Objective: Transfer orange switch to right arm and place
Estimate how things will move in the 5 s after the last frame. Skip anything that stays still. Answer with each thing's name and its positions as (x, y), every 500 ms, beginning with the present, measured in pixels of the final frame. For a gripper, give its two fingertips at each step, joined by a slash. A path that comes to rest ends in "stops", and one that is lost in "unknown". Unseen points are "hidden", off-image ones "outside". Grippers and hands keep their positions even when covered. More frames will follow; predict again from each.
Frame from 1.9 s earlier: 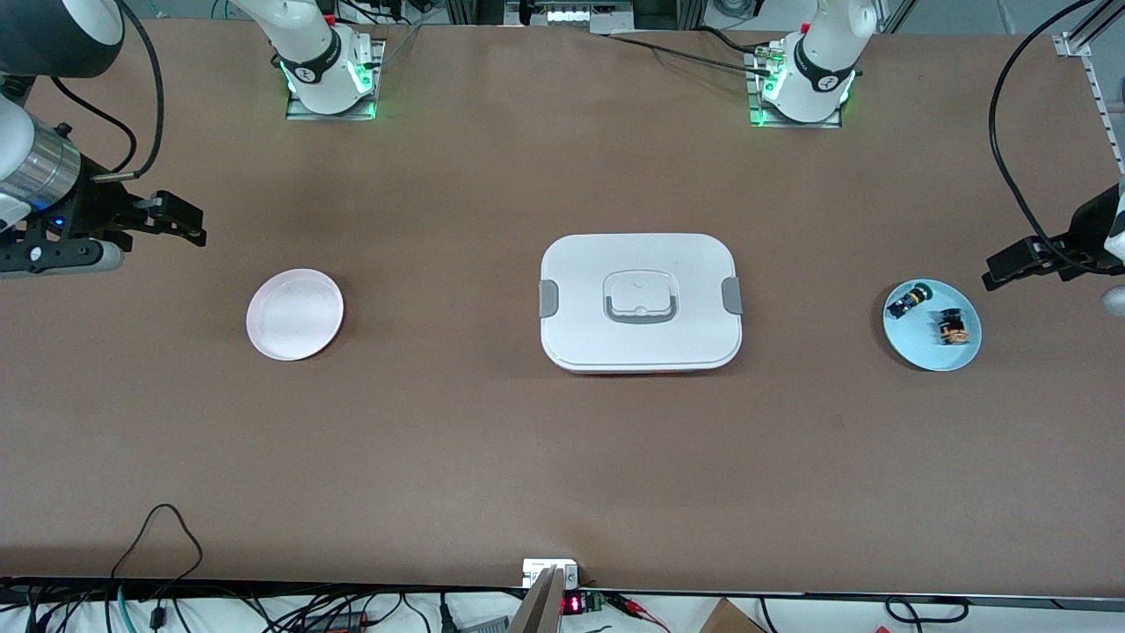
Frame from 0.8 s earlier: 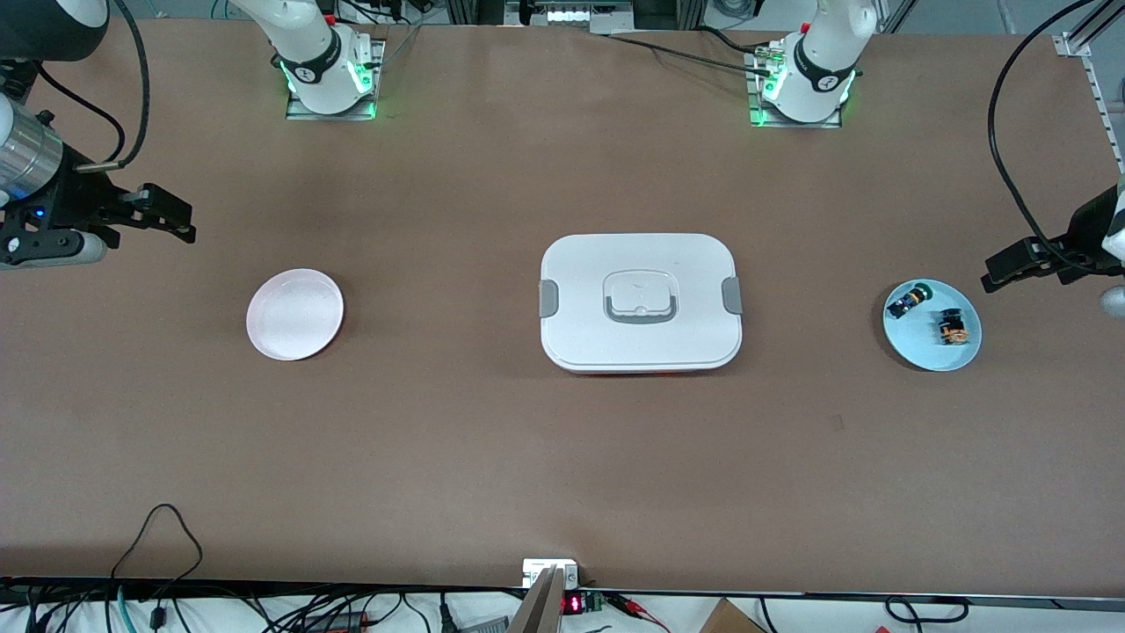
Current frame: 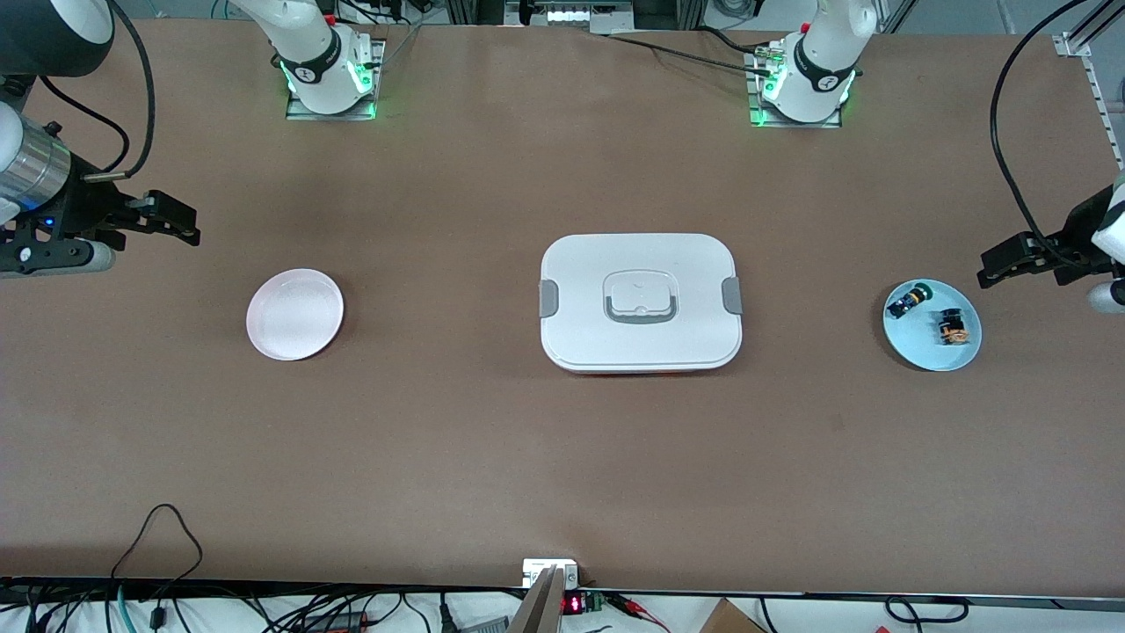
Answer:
robot's left gripper: (983, 281)/(1054, 279) (976, 277)/(1047, 276) (936, 286)/(996, 307) (915, 294)/(945, 339) (951, 298)/(957, 348) (959, 293)/(963, 338) (958, 294)/(963, 338) (958, 296)/(963, 340) (962, 301)/(966, 346) stops
robot's right gripper: (125, 243)/(193, 239) (127, 246)/(194, 243) (135, 253)/(200, 250) (159, 263)/(222, 260) (167, 267)/(229, 263) (175, 267)/(235, 263) (206, 267)/(261, 260) (235, 265)/(284, 257) (281, 262)/(321, 253) (313, 257)/(344, 247) (344, 252)/(366, 246)

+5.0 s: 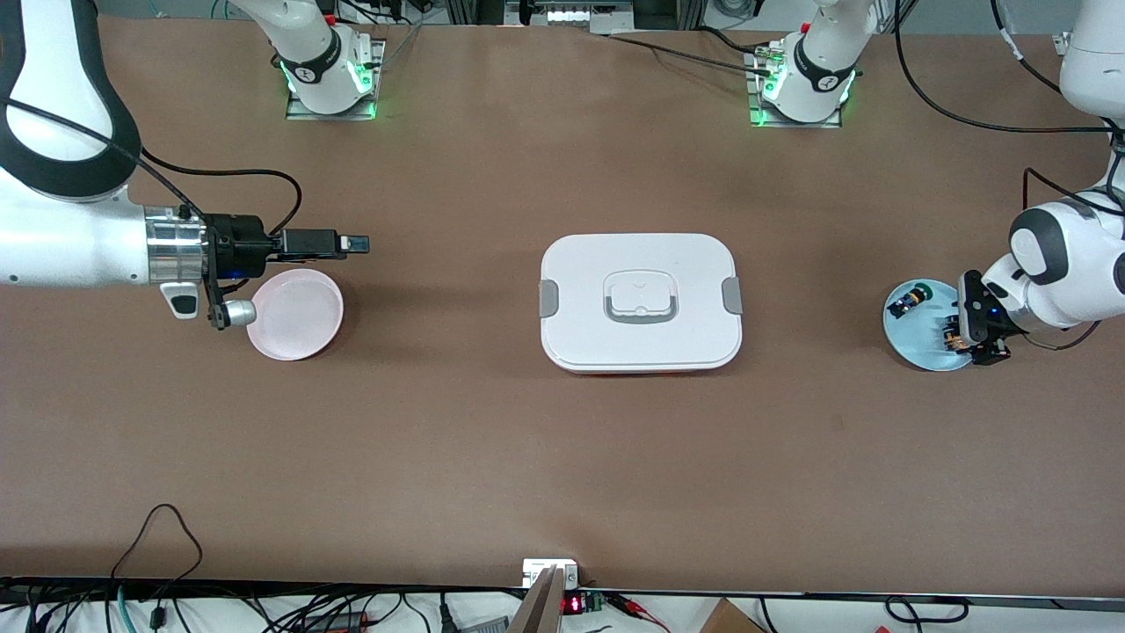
orange and black switch: (956, 332) (952, 328) (909, 319) (866, 310) (808, 296) (678, 262) (542, 220) (475, 197) (467, 196) (462, 201) (457, 206)
robot's left gripper: (957, 307)/(961, 351) (955, 314)/(958, 347) (962, 320)/(966, 353) (906, 307)/(910, 344) (822, 279)/(819, 320) (679, 232)/(667, 279) (538, 196)/(533, 248) (476, 171)/(477, 222) (466, 171)/(468, 222) (460, 176)/(462, 226) (455, 181)/(458, 231)
robot's right gripper: (344, 252)/(366, 246) (351, 251)/(370, 245) (353, 250)/(372, 245) (362, 248)/(377, 245) (379, 247)/(384, 248) (398, 243)/(390, 252) (414, 236)/(407, 245) (433, 232)/(427, 244) (449, 221)/(447, 235) (451, 209)/(450, 224) (449, 200)/(447, 214)

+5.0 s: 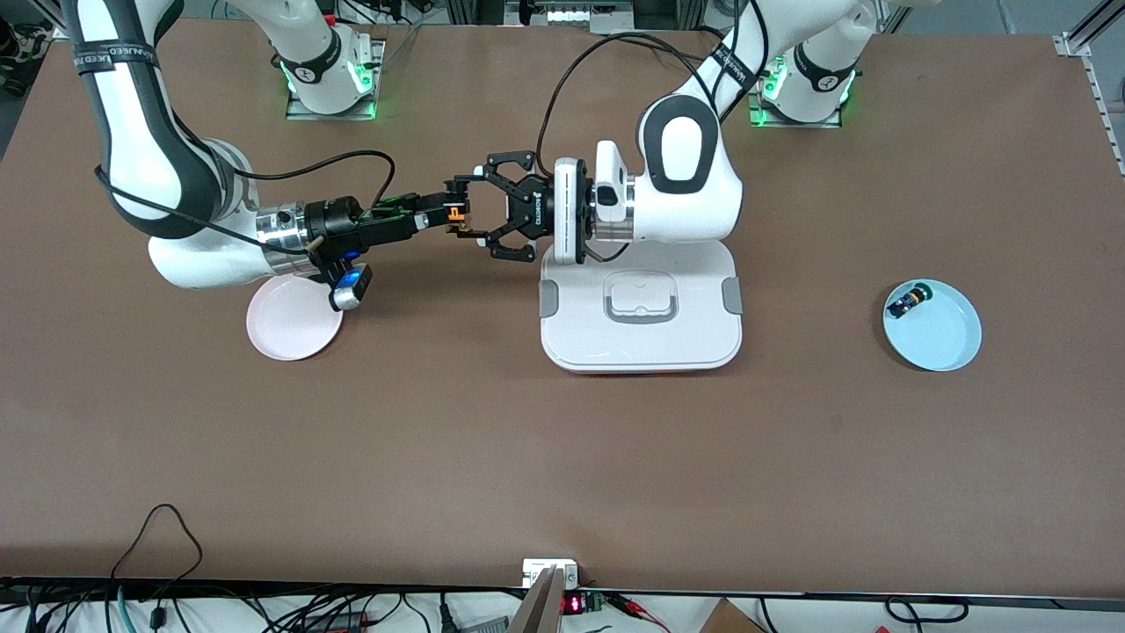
orange and black switch: (457, 206) (457, 206) (459, 209) (459, 209) (459, 209) (455, 210) (430, 222) (409, 233) (397, 240) (377, 246) (352, 253)
robot's left gripper: (455, 181)/(458, 231) (455, 182)/(458, 231) (457, 185)/(460, 235) (457, 185)/(460, 235) (495, 213)/(503, 280) (692, 319)/(716, 377) (894, 318)/(932, 369) (937, 259)/(997, 292) (963, 206)/(1032, 211) (959, 227)/(1029, 230) (958, 231)/(1026, 227)
robot's right gripper: (449, 200)/(447, 214) (454, 199)/(452, 213) (461, 203)/(460, 209) (461, 204)/(460, 209) (462, 204)/(460, 208) (459, 205)/(459, 207) (435, 216)/(440, 214) (397, 235)/(406, 228) (388, 239)/(398, 231) (379, 245)/(391, 238) (353, 251)/(370, 242)

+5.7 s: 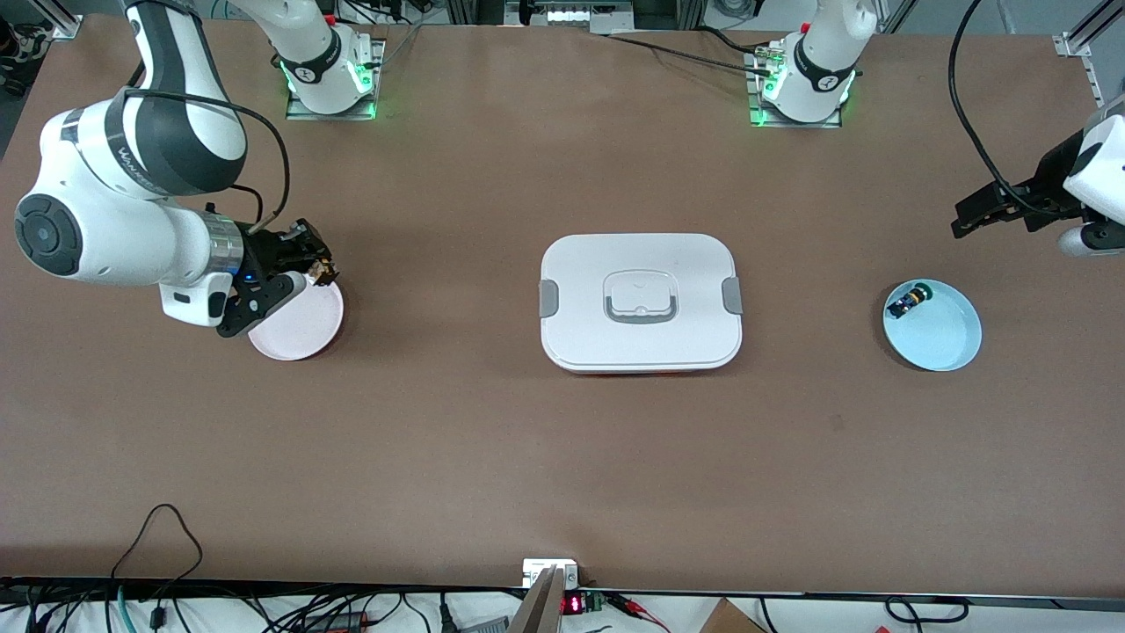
orange and black switch: (316, 262) (293, 275) (269, 287) (266, 297) (276, 304) (286, 307) (290, 308) stops
robot's left gripper: (956, 231)/(1024, 226) (964, 233)/(1032, 227) (964, 237)/(1032, 230) (981, 243)/(1051, 236) (979, 257)/(1048, 249) (977, 259)/(1045, 252) stops
robot's right gripper: (305, 266)/(323, 253) (267, 284)/(284, 266) (247, 301)/(260, 281) (250, 310)/(260, 289) (260, 316)/(269, 296) (274, 315)/(282, 297) (276, 320)/(283, 302) (285, 322)/(292, 304) (285, 320)/(292, 302) (277, 325)/(290, 296) (241, 324)/(275, 286)

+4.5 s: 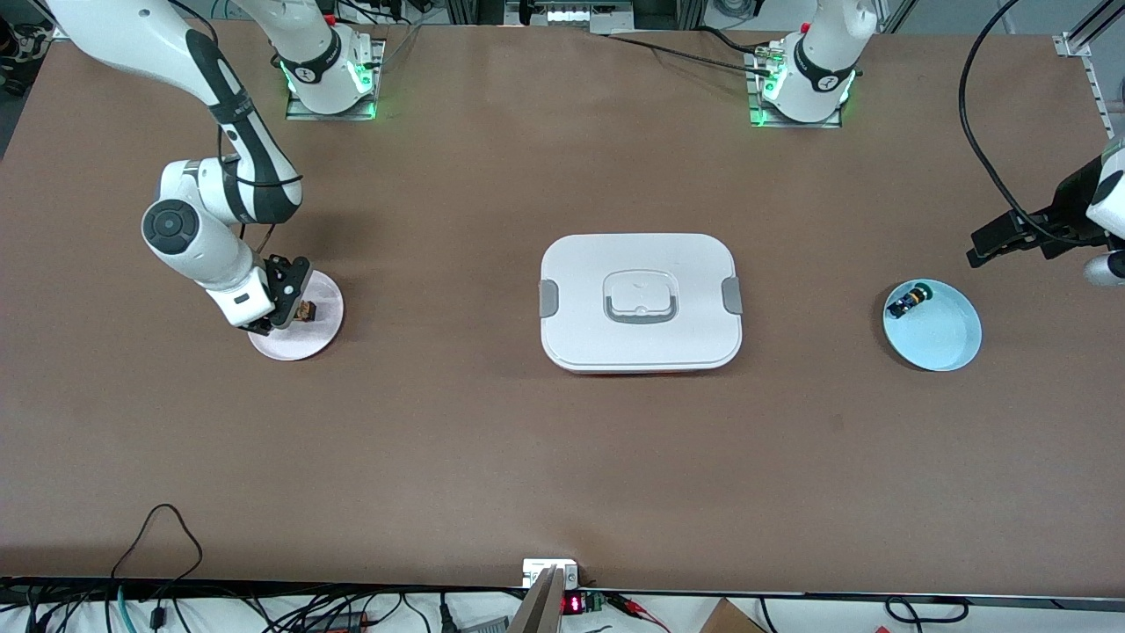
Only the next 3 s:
robot's right gripper: (276, 326)/(289, 296) (239, 323)/(274, 286) (231, 301)/(274, 274) (217, 261)/(271, 252) (118, 249)/(190, 244) (56, 242)/(132, 244) (78, 227)/(148, 229)

